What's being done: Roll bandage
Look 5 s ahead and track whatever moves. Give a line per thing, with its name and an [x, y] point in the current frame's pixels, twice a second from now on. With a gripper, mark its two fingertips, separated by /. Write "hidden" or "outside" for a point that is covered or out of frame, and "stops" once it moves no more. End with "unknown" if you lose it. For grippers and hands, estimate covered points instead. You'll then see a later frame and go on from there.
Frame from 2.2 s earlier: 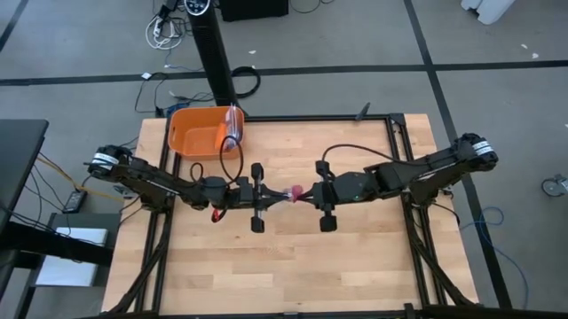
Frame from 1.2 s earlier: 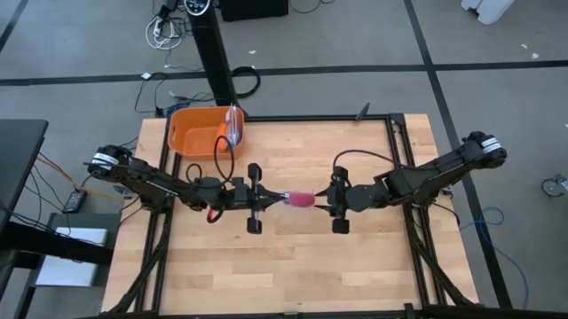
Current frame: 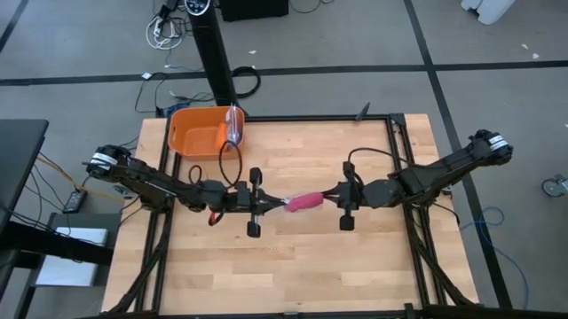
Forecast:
pink bandage roll: [304, 202] [304, 201] [300, 191] [302, 193] [301, 193] [301, 191] [299, 190] [302, 191] [303, 192] [303, 196] [301, 206]
clear plastic zip bag: [303, 203] [303, 202] [298, 194] [299, 195] [299, 195] [299, 193] [297, 191] [301, 195] [302, 195] [302, 198] [303, 202]
robot's left gripper: [287, 200]/[287, 200] [287, 195]/[287, 195] [286, 197]/[286, 197] [284, 194]/[284, 194] [282, 195]/[282, 195] [277, 193]/[277, 193] [274, 190]/[274, 190] [284, 196]/[284, 196] [282, 198]/[282, 198] [281, 200]/[281, 200] [286, 197]/[286, 197]
robot's right gripper: [318, 197]/[318, 196] [319, 201]/[319, 201] [332, 202]/[333, 194] [321, 199]/[321, 191] [308, 199]/[308, 195] [318, 194]/[318, 194] [320, 193]/[320, 193] [318, 191]/[318, 191] [323, 196]/[323, 193] [327, 191]/[327, 190] [323, 192]/[323, 192]

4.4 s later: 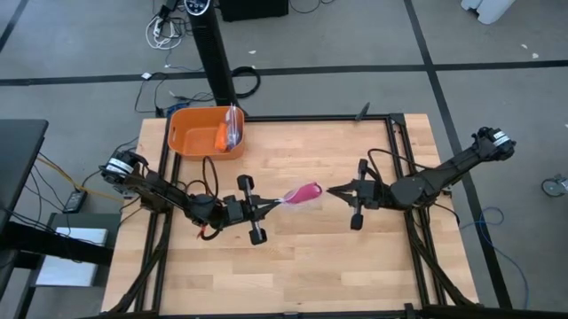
pink bandage roll: [304, 193] [302, 206] [298, 208] [295, 211] stops
clear plastic zip bag: [302, 197] [304, 201] [300, 205] [297, 209] [296, 212] stops
robot's left gripper: [281, 200]/[281, 200] [285, 198]/[285, 198] [288, 199]/[288, 199] [295, 197]/[295, 197] [298, 204]/[298, 204] stops
robot's right gripper: [327, 190]/[327, 190] [322, 193]/[322, 192] [332, 192]/[333, 186] [323, 201]/[324, 192] [306, 201]/[306, 200] [299, 205]/[299, 205] [302, 201]/[302, 201] [303, 199]/[303, 199] [303, 202]/[303, 202] [298, 205]/[298, 205] [305, 203]/[305, 203]

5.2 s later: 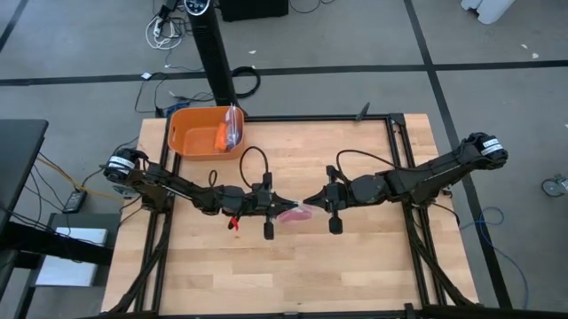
pink bandage roll: [295, 215] [295, 215] [296, 216] [296, 218] [298, 217] [298, 218] [292, 219] [298, 216] [304, 213] stops
clear plastic zip bag: [296, 214] [297, 213] [298, 214] [298, 215] [299, 214] [298, 214] [294, 216] [299, 213] [304, 210] stops

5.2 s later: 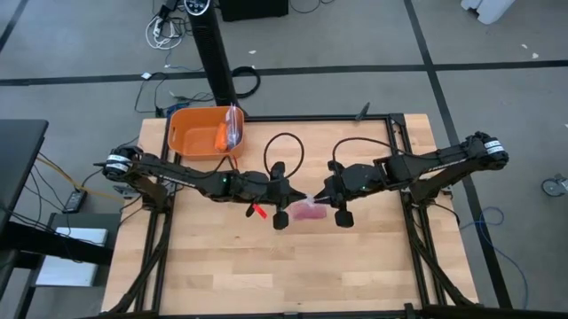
pink bandage roll: [309, 212] [310, 208] [306, 208] [306, 205] [305, 203] [305, 201] [304, 199] [299, 202] [299, 208] stops
clear plastic zip bag: [309, 208] [310, 206] [307, 206] [307, 204] [307, 202] [306, 200] [305, 198] [302, 199] [302, 204] stops
robot's left gripper: [307, 196]/[307, 196] [308, 196]/[308, 196] [307, 197]/[307, 197] [308, 196]/[308, 196] [307, 199]/[307, 199] [307, 191]/[307, 191] [308, 187]/[308, 187] [310, 190]/[310, 191] [310, 194]/[310, 194] [303, 194]/[303, 194] [292, 201]/[292, 201]
robot's right gripper: [315, 202]/[314, 200] [316, 200]/[316, 196] [314, 199]/[314, 199] [311, 199]/[311, 199] [316, 188]/[317, 185] [313, 197]/[314, 189] [312, 194]/[313, 187] [312, 191]/[312, 190] [317, 189]/[317, 186] [321, 198]/[321, 196] [313, 190]/[313, 190]

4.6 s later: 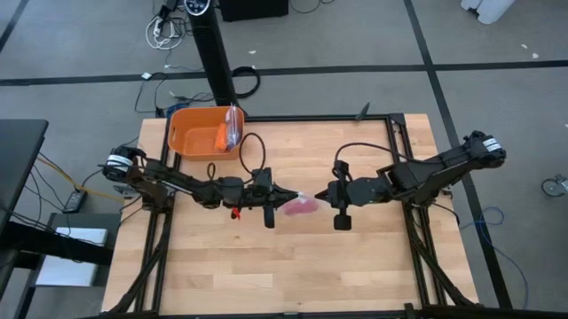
pink bandage roll: [301, 207] [298, 212] [297, 211] [287, 214] [283, 215] [282, 223] [281, 230] [280, 235] stops
clear plastic zip bag: [301, 204] [299, 204] [298, 203] [292, 207] [286, 209] [284, 214] [285, 219] [286, 224] stops
robot's left gripper: [299, 194]/[299, 194] [290, 194]/[290, 194] [286, 189]/[286, 189] [286, 189]/[286, 189] [287, 187]/[287, 187] [287, 191]/[287, 191] [283, 198]/[283, 198] [285, 201]/[286, 204] [289, 204]/[289, 204] [289, 206]/[289, 206] [292, 208]/[292, 208]
robot's right gripper: [316, 197]/[316, 197] [311, 185]/[311, 185] [293, 179]/[293, 179] [287, 186]/[287, 186] [290, 188]/[290, 188] [297, 188]/[297, 186] [298, 192]/[298, 192] [302, 193]/[302, 193] [302, 196]/[302, 196] [297, 201]/[297, 201] [296, 200]/[296, 200]

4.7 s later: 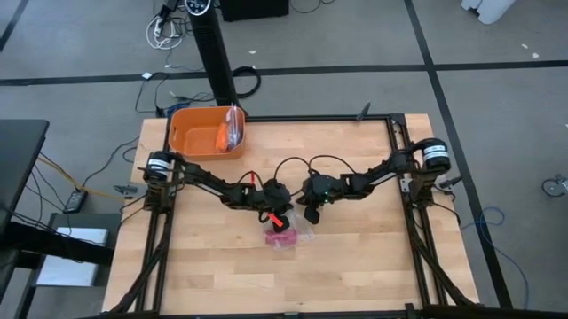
pink bandage roll: [280, 237] [282, 237] [285, 238] [285, 240] [286, 242] [284, 241] [280, 239] [280, 240] [292, 243] [295, 241] [297, 238]
robot's left gripper: [291, 207]/[291, 207] [291, 208]/[291, 208] [291, 208]/[291, 208] [291, 208]/[291, 208] [290, 209]/[290, 209] [291, 210]/[291, 210] [292, 209]/[292, 209] [293, 209]/[293, 209] [286, 205]/[287, 205] [278, 203]/[279, 207] [276, 202]/[278, 209]
robot's right gripper: [296, 202]/[296, 202] [295, 197]/[295, 197] [294, 200]/[294, 200] [294, 206]/[294, 206] [293, 211]/[293, 211] [296, 212]/[297, 210] [304, 219]/[306, 213] [300, 218]/[301, 215] [301, 212]/[301, 212] [304, 209]/[304, 208] [304, 220]/[307, 212]

